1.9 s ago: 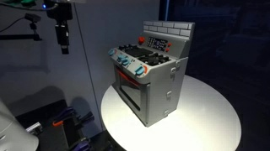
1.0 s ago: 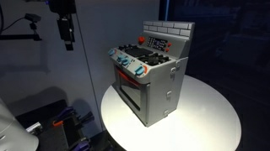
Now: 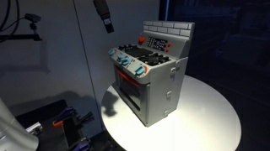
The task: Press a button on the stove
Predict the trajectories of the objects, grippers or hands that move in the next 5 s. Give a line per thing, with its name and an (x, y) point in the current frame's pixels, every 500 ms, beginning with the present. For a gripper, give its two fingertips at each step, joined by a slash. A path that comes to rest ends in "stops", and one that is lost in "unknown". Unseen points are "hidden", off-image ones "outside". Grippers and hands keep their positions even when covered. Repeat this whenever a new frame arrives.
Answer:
gripper: (111, 33)/(110, 31) (132, 33)/(128, 31) (136, 34)/(131, 32) (136, 35)/(131, 33) (148, 36)/(142, 32) (158, 40)/(152, 36) (166, 45)/(159, 41) (168, 49)/(162, 44) (170, 50)/(164, 46) (171, 51)/(165, 46) (172, 51)/(166, 46)

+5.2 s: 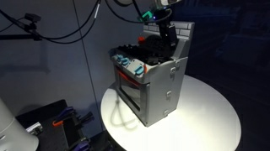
gripper: (173, 51)/(167, 46) (174, 51)/(168, 47) (173, 51)/(167, 47) (174, 51)/(168, 47) (175, 51)/(169, 47) (173, 50)/(166, 45) (157, 44)/(151, 41) (132, 38)/(127, 36) (119, 32)/(113, 31) stops

